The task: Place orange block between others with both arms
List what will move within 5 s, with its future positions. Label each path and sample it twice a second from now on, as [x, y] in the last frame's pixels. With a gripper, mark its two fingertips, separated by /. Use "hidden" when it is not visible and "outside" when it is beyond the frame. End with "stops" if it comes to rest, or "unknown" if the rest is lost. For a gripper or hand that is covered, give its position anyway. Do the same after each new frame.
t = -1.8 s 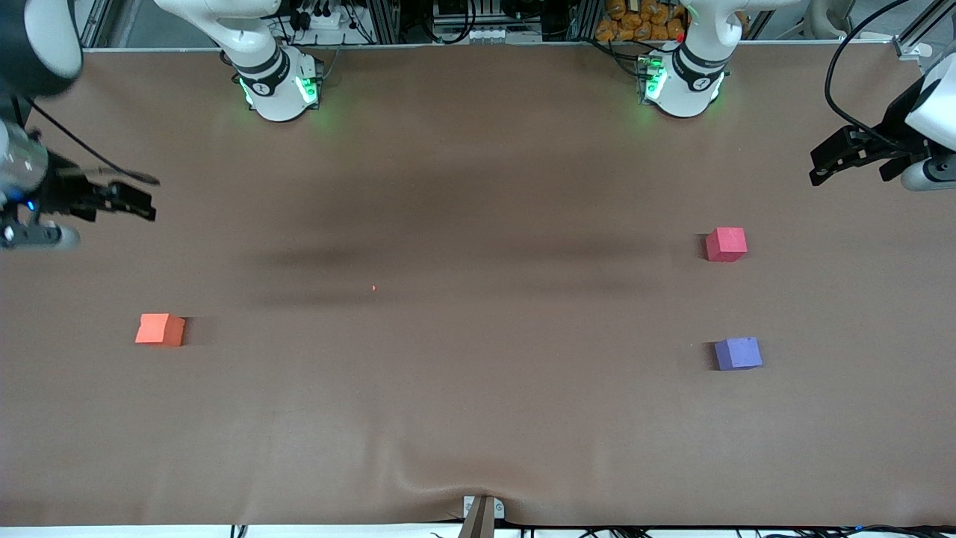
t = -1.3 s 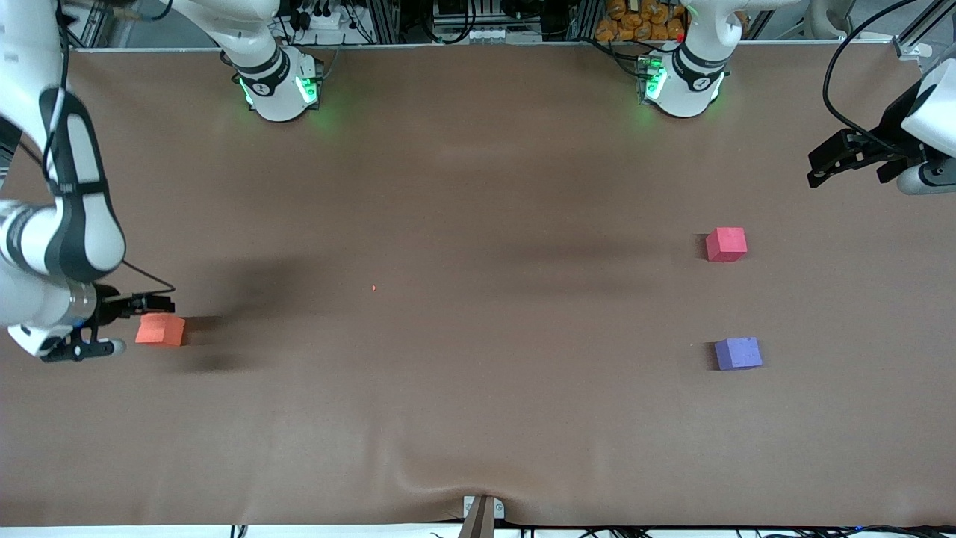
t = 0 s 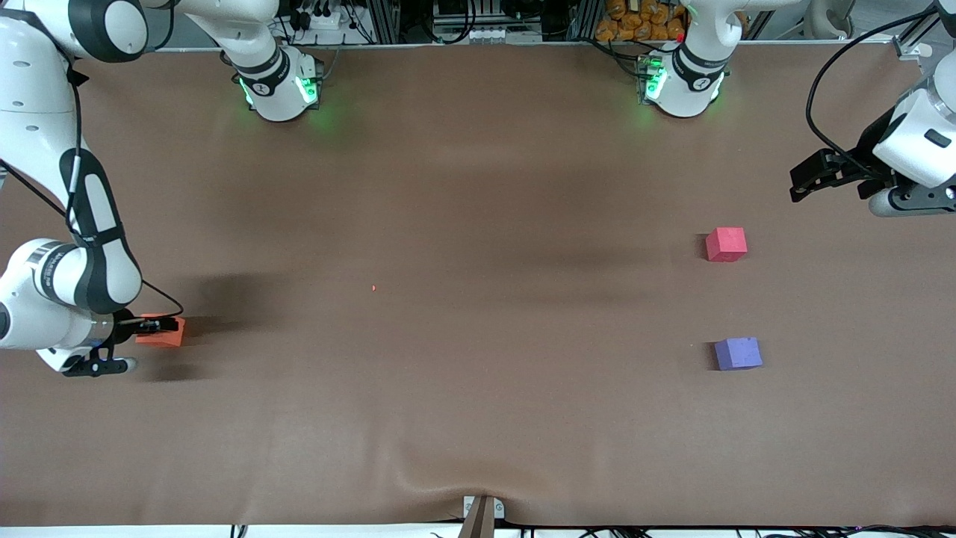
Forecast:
orange block: [160, 330] [235, 330] [320, 326] [400, 318] [446, 307] [457, 299] stops
robot's left gripper: [795, 197]/[857, 194] [795, 197]/[856, 194] [795, 198]/[857, 194] [795, 198]/[856, 194] [794, 198]/[855, 194] [786, 202]/[846, 199] [716, 228]/[773, 228] [555, 252]/[606, 243] [473, 272]/[517, 263] [444, 282]/[485, 273] [437, 293]/[477, 284]
robot's right gripper: [144, 327]/[174, 325] [185, 325]/[206, 319] [310, 321]/[333, 314] [390, 312]/[412, 308] [435, 300]/[457, 297] [438, 297]/[473, 294] [397, 305]/[440, 306] [251, 295]/[298, 303] [166, 257]/[217, 257] [104, 226]/[164, 219] [95, 212]/[155, 209]

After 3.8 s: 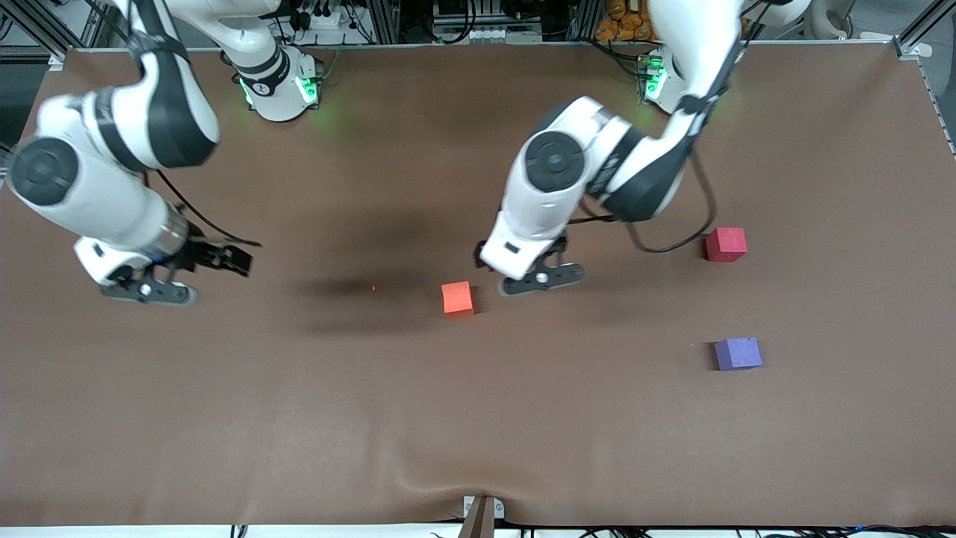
orange block: [457, 299] [457, 299] [457, 299] [457, 299] [458, 300] [461, 305] [464, 311] [499, 316] [565, 319] [646, 304] [702, 299]
robot's left gripper: [492, 267]/[538, 257] [451, 279]/[493, 271] [438, 291]/[478, 281] [439, 296]/[478, 287] [438, 300]/[477, 291] [440, 303]/[473, 296] [446, 305]/[467, 301] [467, 318]/[490, 312] [555, 321]/[582, 315] [636, 303]/[664, 301] [688, 293]/[714, 294]
robot's right gripper: [195, 267]/[244, 272] [116, 239]/[173, 232] [93, 214]/[155, 209] [75, 198]/[135, 198] [59, 193]/[119, 196] [60, 194]/[120, 196] [61, 194]/[121, 196] [68, 200]/[127, 201] stops

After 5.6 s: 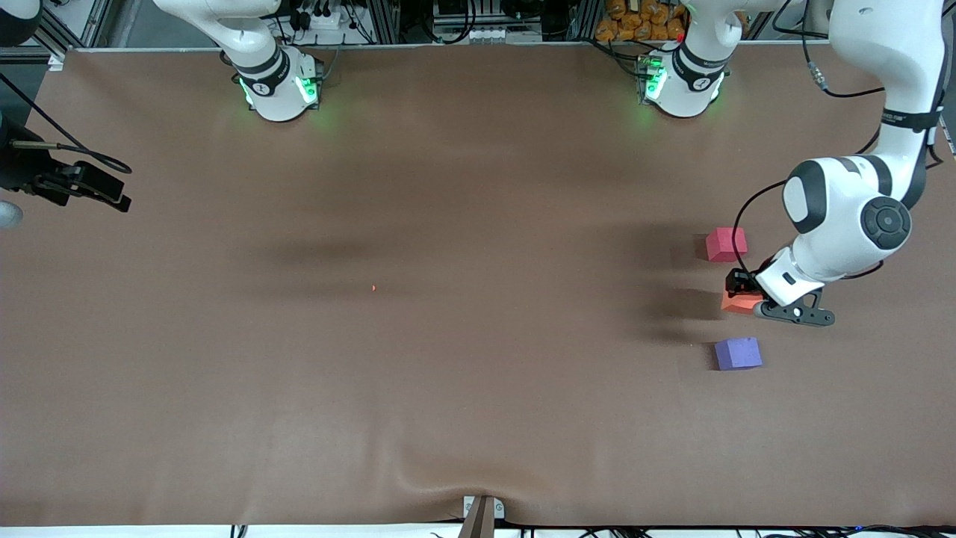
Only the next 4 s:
robot's left gripper: [732, 295]/[755, 298] [728, 293]/[749, 294] [727, 299]/[748, 299] [723, 301]/[743, 301] [722, 303]/[744, 303] [720, 304]/[757, 304] [763, 263]/[807, 266] [802, 214]/[860, 216] [810, 204]/[870, 205]

